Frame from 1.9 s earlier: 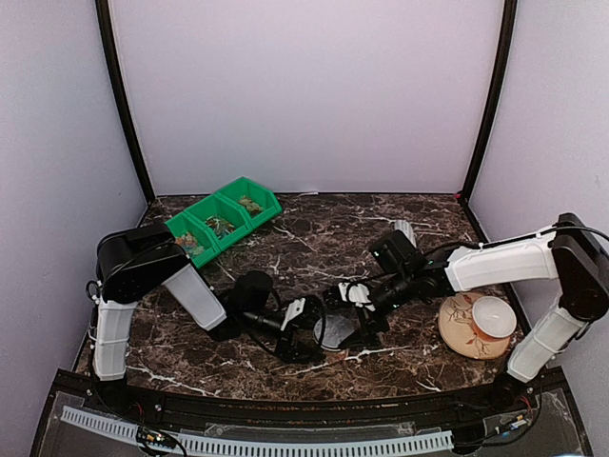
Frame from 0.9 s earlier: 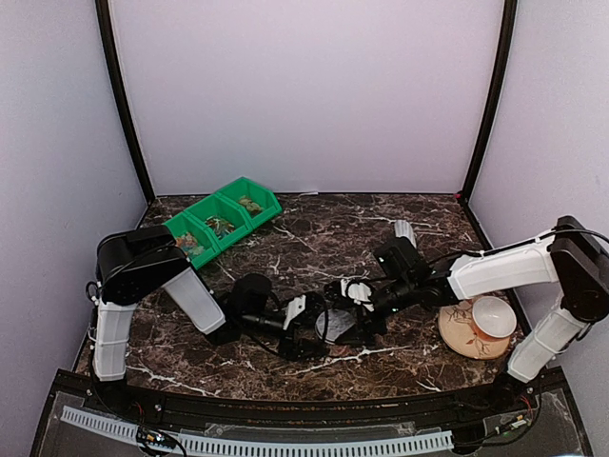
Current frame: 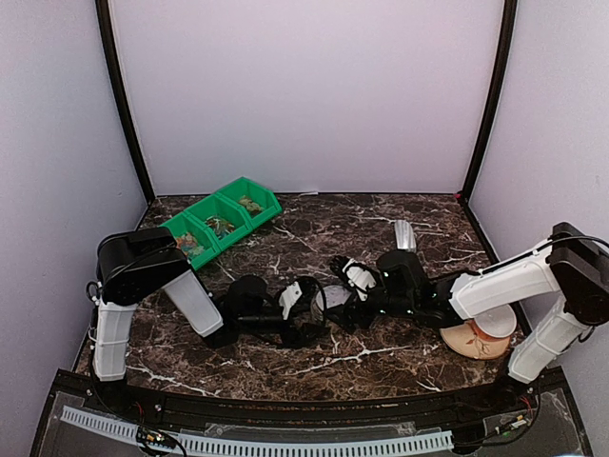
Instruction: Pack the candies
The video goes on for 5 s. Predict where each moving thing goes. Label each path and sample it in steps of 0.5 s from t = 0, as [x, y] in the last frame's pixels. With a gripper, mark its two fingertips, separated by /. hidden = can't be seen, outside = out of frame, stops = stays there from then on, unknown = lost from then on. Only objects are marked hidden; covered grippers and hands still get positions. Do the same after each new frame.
silver jar lid: [331, 300] [330, 300] [329, 301] [329, 301] [329, 301] [329, 302] [329, 309] [329, 316] [330, 324] [331, 328] [331, 332]
clear candy jar: [329, 310] [329, 311] [328, 311] [328, 311] [328, 311] [328, 312] [328, 318] [328, 325] [329, 332] [330, 336] [330, 339]
robot's left gripper: [316, 306]/[326, 330] [316, 307]/[326, 331] [316, 307]/[326, 332] [317, 308]/[326, 332] [317, 308]/[326, 333] [317, 308]/[326, 333] [316, 310]/[324, 336] [319, 319]/[322, 347] [321, 328]/[320, 356] [322, 332]/[318, 360] [323, 330]/[319, 361]
robot's right gripper: [324, 314]/[343, 288] [324, 321]/[341, 293] [319, 318]/[336, 289] [321, 317]/[339, 287] [319, 319]/[335, 290] [319, 318]/[334, 292] [319, 321]/[333, 295] [323, 332]/[333, 305] [328, 343]/[332, 313] [330, 349]/[331, 317] [332, 350]/[332, 318]

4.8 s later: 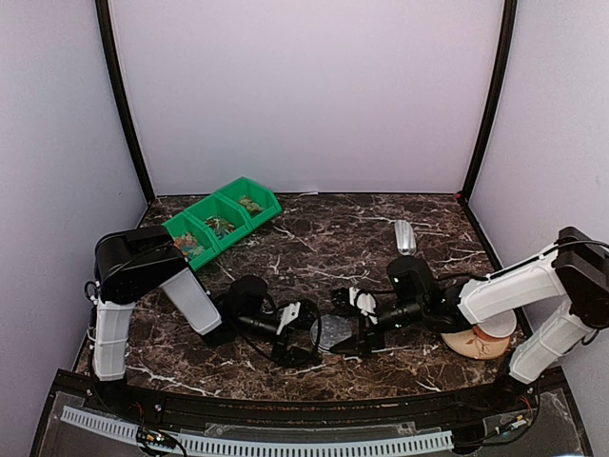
silver jar lid: [331, 331] [330, 332] [330, 332] [331, 332] [332, 331] [333, 330] [332, 324] [337, 309] [340, 299] [342, 297] [345, 300]
clear candy jar: [330, 339] [329, 340] [329, 340] [330, 340] [331, 339] [332, 338] [331, 332] [335, 317] [339, 309] [341, 307] [344, 309]
robot's left gripper: [323, 330]/[319, 361] [323, 330]/[319, 360] [323, 330]/[319, 359] [323, 329]/[320, 358] [323, 328]/[320, 358] [323, 327]/[321, 357] [322, 325]/[321, 352] [324, 314]/[330, 338] [323, 303]/[338, 325] [323, 305]/[339, 328] [319, 304]/[334, 329]
robot's right gripper: [332, 349]/[331, 317] [332, 351]/[332, 320] [331, 350]/[331, 318] [333, 350]/[334, 318] [329, 350]/[331, 317] [333, 349]/[336, 318] [328, 342]/[335, 313] [328, 326]/[343, 301] [327, 310]/[351, 290] [331, 319]/[355, 293] [340, 327]/[362, 299]

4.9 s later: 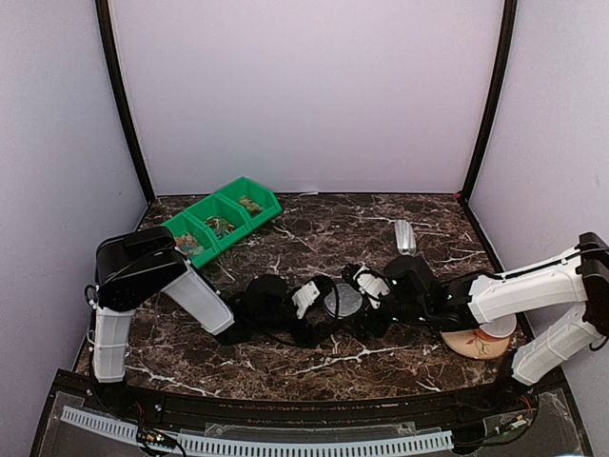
silver jar lid: [344, 299] [345, 300] [345, 301] [345, 301] [343, 310] [337, 324] [336, 331] stops
clear candy jar: [343, 308] [345, 310] [345, 310] [345, 311] [343, 320] [337, 334] [336, 342] stops
robot's left gripper: [320, 303]/[335, 328] [316, 306]/[327, 333] [331, 305]/[339, 333] [337, 303]/[344, 328] [339, 308]/[342, 333] [333, 329]/[327, 354] [330, 337]/[322, 362] [330, 339]/[322, 364] [330, 339]/[322, 364] [330, 339]/[323, 363] [330, 334]/[325, 360]
robot's right gripper: [338, 325]/[360, 297] [345, 333]/[364, 304] [354, 293]/[381, 271] [340, 303]/[366, 283] [337, 294]/[362, 271] [348, 327]/[356, 292] [343, 352]/[338, 313] [339, 356]/[333, 317] [336, 356]/[332, 318] stops

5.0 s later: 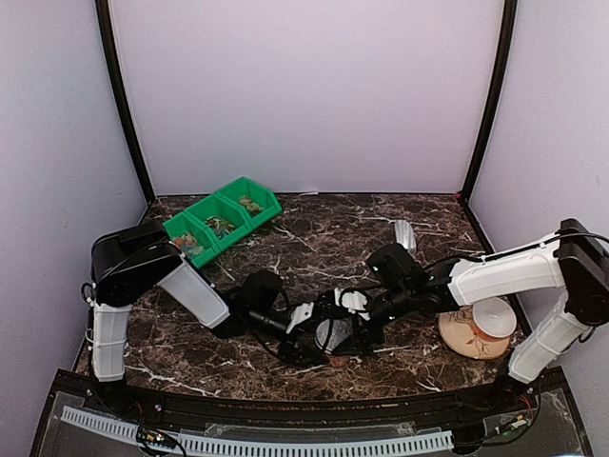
silver jar lid: [336, 334] [336, 319] [337, 304] [336, 300] [335, 301] [330, 319] [324, 338] [324, 343] [323, 348] stops
clear candy jar: [336, 345] [336, 329] [336, 314] [335, 310] [334, 312] [330, 329] [325, 349] [325, 353] [324, 357] stops
robot's left gripper: [330, 334]/[325, 360] [328, 326]/[328, 352] [326, 310]/[337, 333] [324, 305]/[340, 325] [322, 306]/[337, 327] [315, 321]/[324, 346] [320, 340]/[316, 368] [320, 345]/[313, 374] [320, 350]/[312, 379] stops
robot's right gripper: [333, 354]/[331, 321] [330, 344]/[333, 313] [325, 322]/[342, 296] [322, 313]/[348, 289] [329, 315]/[353, 287] [342, 334]/[353, 297] [345, 358]/[337, 313] [335, 368]/[322, 323] [330, 371]/[316, 327] [328, 373]/[314, 329] [326, 374]/[313, 332]

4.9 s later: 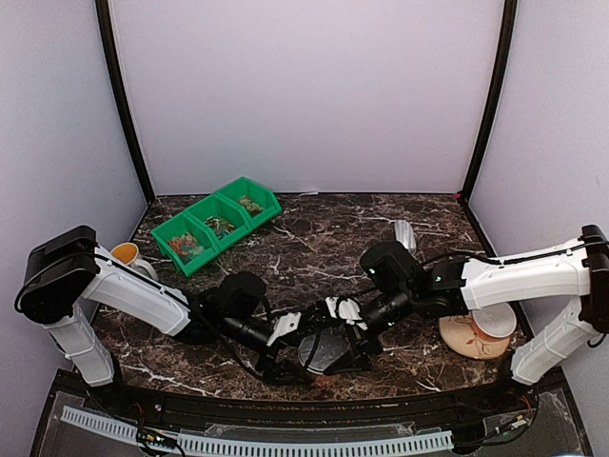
silver jar lid: [322, 350] [324, 346] [325, 336] [323, 312] [322, 306] [323, 315] stops
clear candy jar: [323, 360] [324, 356] [325, 346] [323, 322] [322, 316] [323, 322] stops
robot's left gripper: [319, 352]/[311, 381] [318, 344]/[315, 373] [316, 333]/[319, 362] [310, 310]/[325, 335] [311, 303]/[327, 327] [314, 322]/[327, 346] [306, 320]/[324, 351] [294, 319]/[312, 350] [288, 317]/[305, 347] stops
robot's right gripper: [326, 374]/[313, 332] [322, 369]/[314, 332] [320, 357]/[320, 320] [302, 320]/[321, 290] [308, 313]/[331, 279] [323, 317]/[348, 284] [324, 319]/[348, 287] [317, 306]/[341, 273] [301, 314]/[324, 282] [306, 292]/[331, 258] [303, 313]/[325, 281]

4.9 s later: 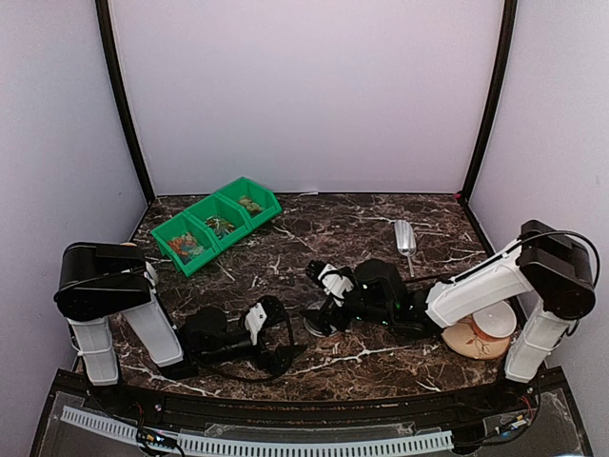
silver jar lid: [322, 317] [328, 319] [328, 319] [328, 319] [329, 319] [330, 322] [332, 329] [335, 341] [330, 350] [327, 356] [326, 357]
clear candy jar: [322, 323] [328, 325] [328, 325] [328, 325] [329, 325] [330, 329] [332, 338] [334, 351] [329, 360] [327, 365] [326, 367]
robot's left gripper: [289, 317]/[306, 348] [289, 318]/[306, 349] [288, 318]/[304, 350] [308, 316]/[324, 349] [321, 317]/[331, 350] [328, 322]/[332, 351] [325, 332]/[327, 358] [330, 348]/[324, 377] [327, 353]/[316, 382] stops
robot's right gripper: [302, 313]/[324, 281] [299, 284]/[323, 249] [300, 313]/[321, 284] [312, 269]/[334, 232] [341, 303]/[362, 270] [338, 334]/[355, 300] [338, 341]/[340, 299] [352, 358]/[339, 313] [344, 370]/[327, 324] [340, 377]/[322, 332] [336, 380]/[319, 338]

